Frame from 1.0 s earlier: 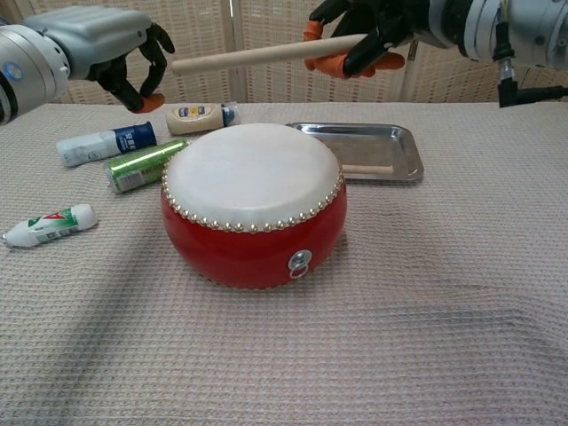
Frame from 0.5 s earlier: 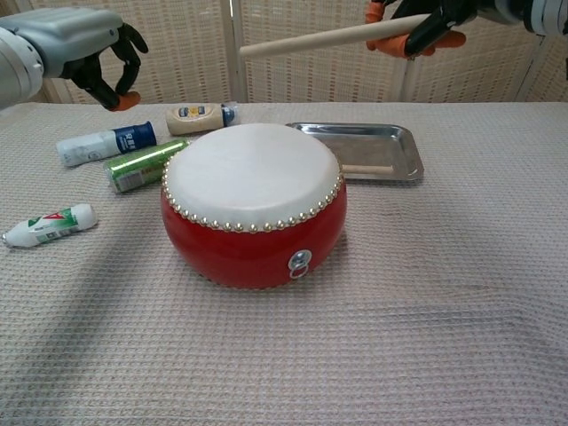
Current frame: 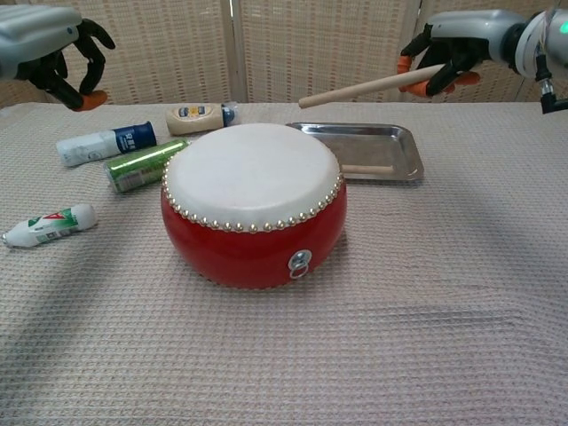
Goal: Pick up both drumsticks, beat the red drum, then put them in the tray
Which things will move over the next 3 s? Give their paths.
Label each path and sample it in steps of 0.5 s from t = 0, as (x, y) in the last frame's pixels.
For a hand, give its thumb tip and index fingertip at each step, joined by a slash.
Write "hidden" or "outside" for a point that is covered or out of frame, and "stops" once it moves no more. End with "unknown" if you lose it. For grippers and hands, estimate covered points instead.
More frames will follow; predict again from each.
wooden drumstick: (380, 85) (379, 127) (378, 137) (382, 138) (386, 159) stops
left robot hand: (104, 97)/(84, 92) (94, 100)/(74, 95) (90, 102)/(69, 98) (89, 105)/(69, 100) (86, 103)/(64, 99) (78, 99)/(55, 94) outside
right robot hand: (408, 87)/(402, 70) (402, 129)/(397, 115) (394, 143)/(387, 126) (401, 145)/(386, 118) (408, 157)/(388, 105) (437, 135)/(414, 82) (559, 76)/(542, 51)

